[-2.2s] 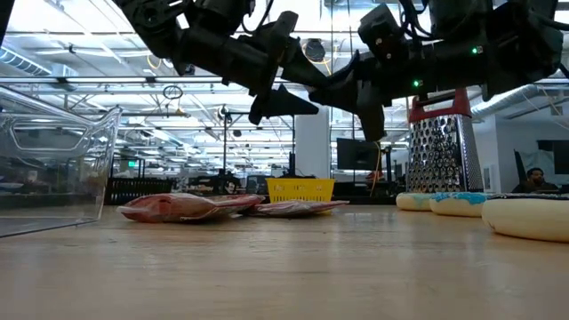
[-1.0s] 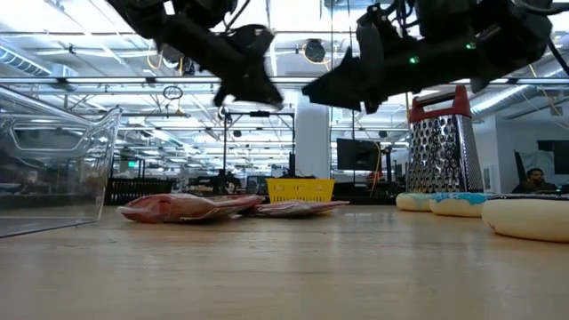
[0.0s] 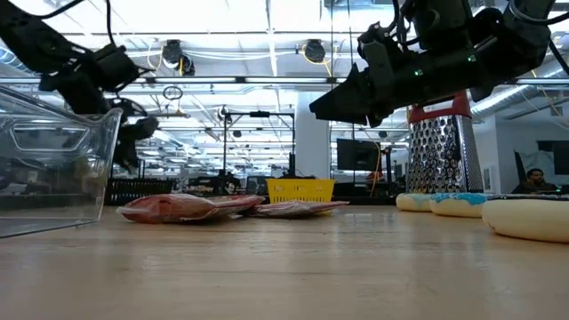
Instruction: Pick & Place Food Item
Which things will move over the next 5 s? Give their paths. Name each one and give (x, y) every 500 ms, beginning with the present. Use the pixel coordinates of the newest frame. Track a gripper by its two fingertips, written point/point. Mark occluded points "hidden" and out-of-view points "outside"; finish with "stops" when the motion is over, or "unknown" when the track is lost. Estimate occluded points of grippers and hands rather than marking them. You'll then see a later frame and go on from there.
donut with pale green icing: (418, 202) (418, 202) (418, 202) (418, 202) (418, 202) (416, 202) (416, 202) (416, 202) (404, 196) (388, 188) (367, 171)
robot's left gripper: (132, 167)/(137, 166) (115, 175)/(126, 174) (119, 169)/(142, 164) (172, 100)/(183, 83) (178, 88)/(188, 69) (179, 71)/(187, 50) (172, 58)/(169, 33) (140, 73)/(136, 53) (148, 85)/(143, 66) (149, 95)/(144, 83) (149, 95)/(144, 83)
robot's right gripper: (317, 110)/(320, 115) (318, 112)/(321, 117) (330, 126)/(333, 130) (406, 159)/(416, 158) (412, 191)/(421, 189) (407, 194)/(416, 192) (407, 194)/(417, 192) (406, 193)/(416, 192) (406, 193)/(416, 192) (403, 192)/(412, 191) (353, 156)/(356, 158)

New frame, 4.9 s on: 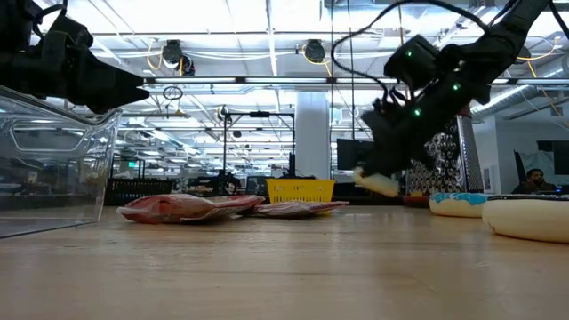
donut with pale green icing: (376, 181) (329, 129) (292, 120) (289, 162) (291, 175) (292, 180) (292, 188) stops
robot's right gripper: (367, 169)/(371, 171) (317, 82)/(319, 85) (283, 109)/(285, 110) (288, 162)/(291, 162) (289, 164)/(293, 164) (287, 163)/(296, 165) (285, 162)/(296, 164) (318, 96)/(326, 103) (420, 120)/(429, 124) (445, 191)/(457, 193) (438, 174)/(449, 179)

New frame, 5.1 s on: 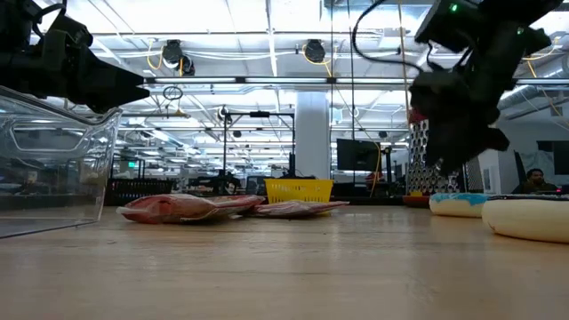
donut with blue icing: (461, 204) (461, 204) (461, 204) (460, 204) (460, 204) (460, 204) (460, 204) (460, 204) (460, 204) (460, 204) (407, 172)
robot's right gripper: (432, 159)/(443, 167) (401, 83)/(410, 97) (437, 138)/(447, 139) (453, 192)/(464, 191) (451, 168)/(463, 169) (417, 93)/(429, 98) (442, 167)/(452, 169) (458, 173)/(468, 174) (459, 196)/(466, 195) (453, 199)/(458, 199) (401, 181)/(402, 182)

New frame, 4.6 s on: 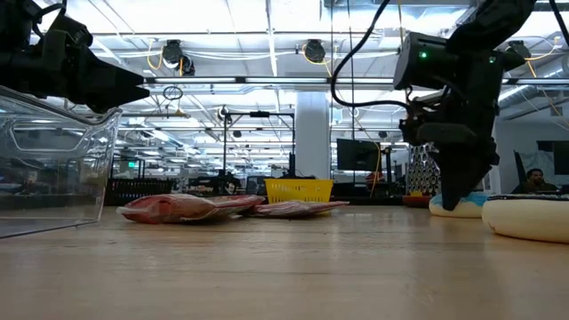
donut with blue icing: (461, 204) (394, 164) (326, 123) (298, 116) (289, 116) (291, 140) (292, 168) (295, 172) (290, 179) (287, 181) (285, 182)
robot's right gripper: (451, 199)/(454, 199) (378, 167)/(379, 168) (309, 87)/(309, 88) (301, 100)/(302, 101) (290, 96)/(291, 97) (292, 135)/(293, 135) (292, 155)/(293, 154) (294, 161)/(295, 161) (290, 164)/(291, 164) (287, 166)/(294, 163) (290, 121)/(296, 122)

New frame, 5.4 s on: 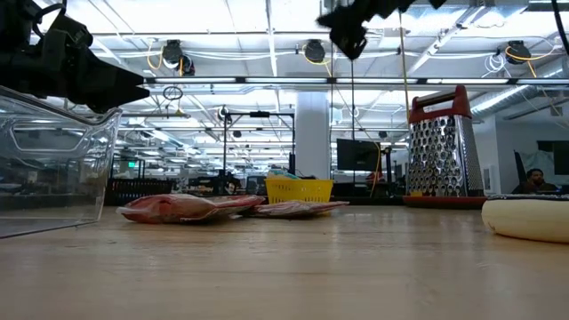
donut with chocolate icing: (539, 218) (539, 218) (539, 218) (538, 218) (538, 218) (537, 219) (521, 213) (443, 183) (365, 153) (323, 145) (303, 151)
robot's right gripper: outside/(321, 26) (390, 17)/(377, 47) (526, 151)/(497, 158) (541, 182)/(509, 192) (533, 209)/(495, 214) (527, 173)/(492, 179) (543, 204)/(506, 202) (529, 223)/(504, 219) (376, 154)/(374, 152) (311, 116)/(312, 115) (306, 141)/(307, 140)

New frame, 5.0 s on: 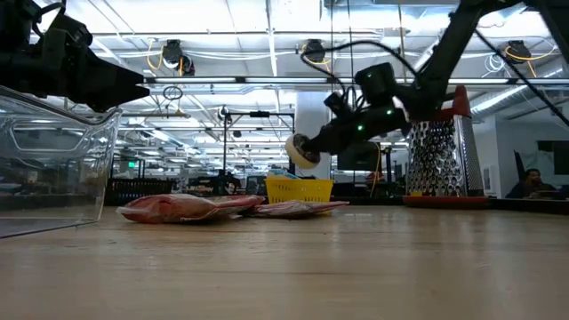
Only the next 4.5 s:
donut with chocolate icing: (303, 151) (308, 164) (309, 170) (307, 166) (309, 167) (313, 179) (310, 183) stops
robot's right gripper: (306, 141)/(307, 140) (311, 156)/(312, 155) (312, 161)/(314, 157) (310, 160)/(315, 152) (315, 150)/(320, 144) (322, 167)/(325, 159) (325, 168)/(328, 159) (313, 153)/(318, 146) (318, 186)/(322, 181) (323, 181)/(328, 175)

